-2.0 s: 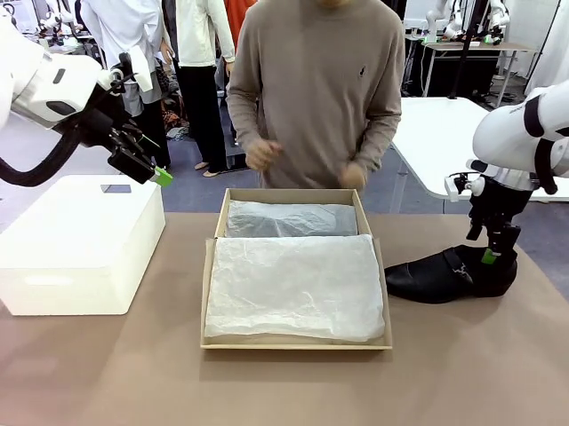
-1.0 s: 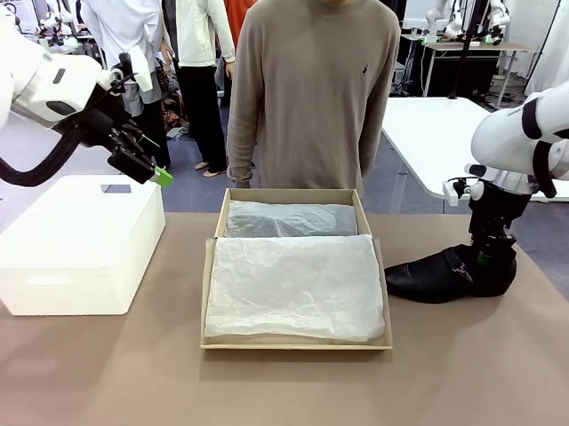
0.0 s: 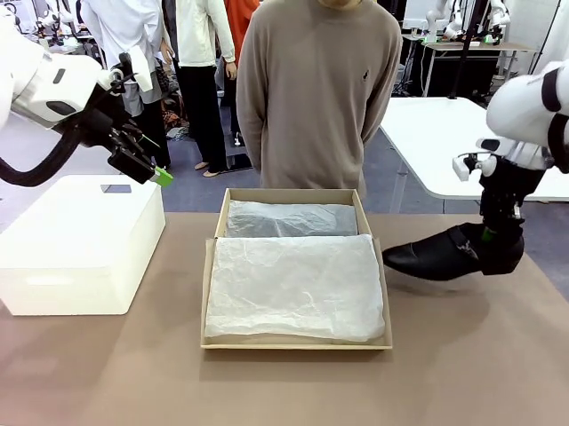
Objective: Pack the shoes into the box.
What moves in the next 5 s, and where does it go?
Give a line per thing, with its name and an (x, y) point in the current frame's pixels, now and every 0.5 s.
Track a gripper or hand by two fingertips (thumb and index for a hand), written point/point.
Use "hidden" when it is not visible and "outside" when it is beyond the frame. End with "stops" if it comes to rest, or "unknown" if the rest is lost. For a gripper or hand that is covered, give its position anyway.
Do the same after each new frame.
black leather shoe: (457, 253) (454, 213) (451, 208) (452, 209) (432, 187) (404, 183) (386, 184) (376, 183) (365, 183) (338, 185) (333, 185)
robot's right gripper: (482, 242)/(482, 243) (486, 207)/(486, 208) (483, 203)/(483, 203) (484, 205)/(484, 206) (466, 182)/(465, 183) (428, 186)/(427, 186) (429, 189)/(427, 189) (426, 188)/(425, 188) (391, 188)/(389, 187) (358, 188)/(356, 187) (352, 188)/(350, 188)

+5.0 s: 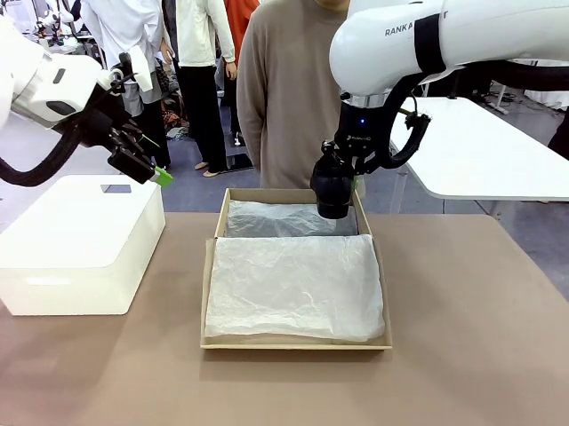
black leather shoe: (333, 185) (331, 184) (321, 182) (310, 184) (306, 186) (303, 189) (302, 191) (301, 195) (297, 202) (294, 208) (293, 214)
robot's right gripper: (352, 188)/(350, 188) (352, 189)/(350, 188) (336, 185)/(334, 185) (306, 191)/(305, 190) (292, 198)/(290, 197) (293, 197)/(292, 196) (288, 199)/(288, 198) (277, 202)/(276, 200) (270, 208)/(270, 207) (266, 211)/(266, 210) (265, 218)/(265, 217)

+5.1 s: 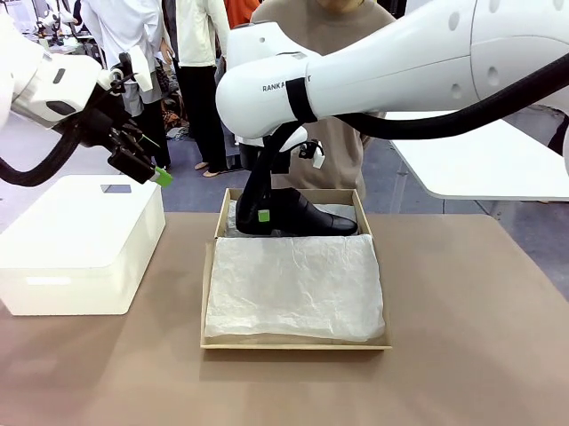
black leather shoe: (293, 216) (293, 221) (291, 234) (290, 241) stops
hand on the left: outside outside outside outside outside outside outside outside outside (274, 173)/(266, 184) (271, 217)/(263, 233)
robot's right gripper: (265, 219)/(265, 218) (265, 223)/(265, 222) (261, 227)/(262, 219) (258, 219)/(261, 200) (258, 218)/(261, 195) (258, 218)/(261, 195) (296, 194)/(277, 176) (357, 172)/(309, 167) (378, 170)/(328, 169) (376, 171)/(327, 169) (385, 150)/(338, 150)

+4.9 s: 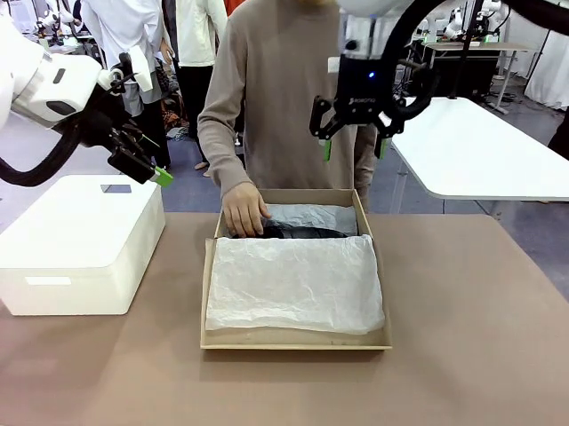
white tissue paper: (295, 284) (295, 284) (295, 284) (295, 283) (295, 275) (295, 244) (294, 212) (294, 216) (293, 220) stops
hand on the left: (269, 217)/(261, 233) (276, 221)/(271, 233) (283, 225)/(280, 233) (284, 255)/(273, 279) (286, 270)/(269, 305) (287, 228)/(277, 251) (288, 187)/(285, 197) (284, 192)/(277, 201) (280, 196)/(269, 205) (276, 201)/(260, 209) (284, 122)/(282, 138)
hand on the right: outside outside outside outside outside outside (316, 185)/(322, 192) (310, 180)/(321, 197) (304, 175)/(319, 202) (299, 170)/(318, 208) (347, 132)/(353, 148)
robot's right gripper: (379, 157)/(330, 157) (421, 152)/(391, 150) (441, 163)/(436, 165) (436, 170)/(436, 170) (437, 170)/(437, 170) (445, 173)/(445, 173) (445, 207)/(445, 207) (443, 223)/(443, 223) (441, 222)/(441, 222) (442, 225)/(442, 225) (447, 220)/(447, 220)

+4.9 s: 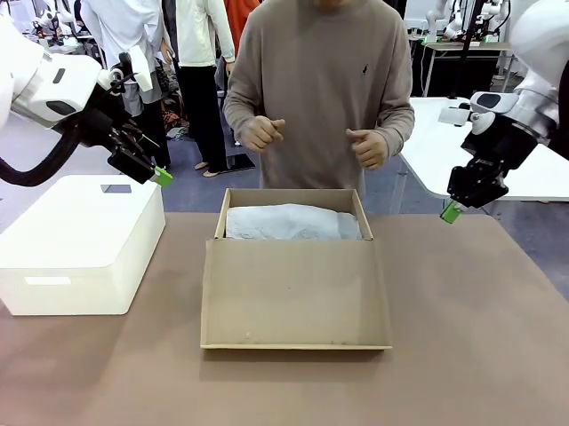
robot's right gripper: (445, 221)/(445, 221) (449, 225)/(449, 225) (427, 227)/(427, 228) (422, 238)/(422, 238) (421, 238)/(421, 238) (410, 245)/(410, 245) (400, 259)/(400, 259) (387, 268)/(387, 268) (381, 273)/(381, 273) (378, 281)/(379, 281) (378, 289)/(378, 289)

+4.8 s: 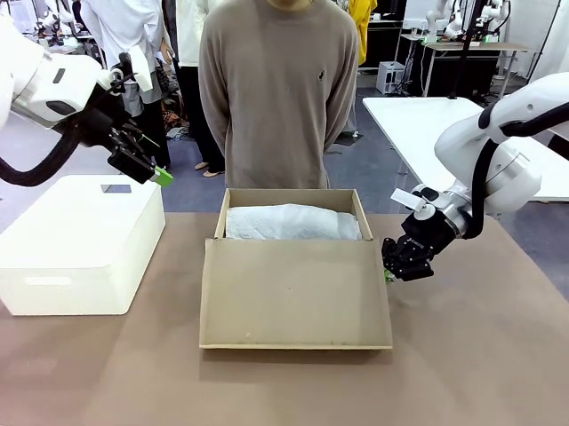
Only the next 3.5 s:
cardboard shoebox lid: (295, 294) (296, 288) (296, 269) (295, 199) (294, 195) (293, 212) stops
robot's right gripper: (378, 286)/(378, 286) (379, 289)/(379, 289) (378, 273)/(378, 273) (372, 235)/(372, 235) (367, 210)/(367, 210) (359, 206)/(359, 206) stops

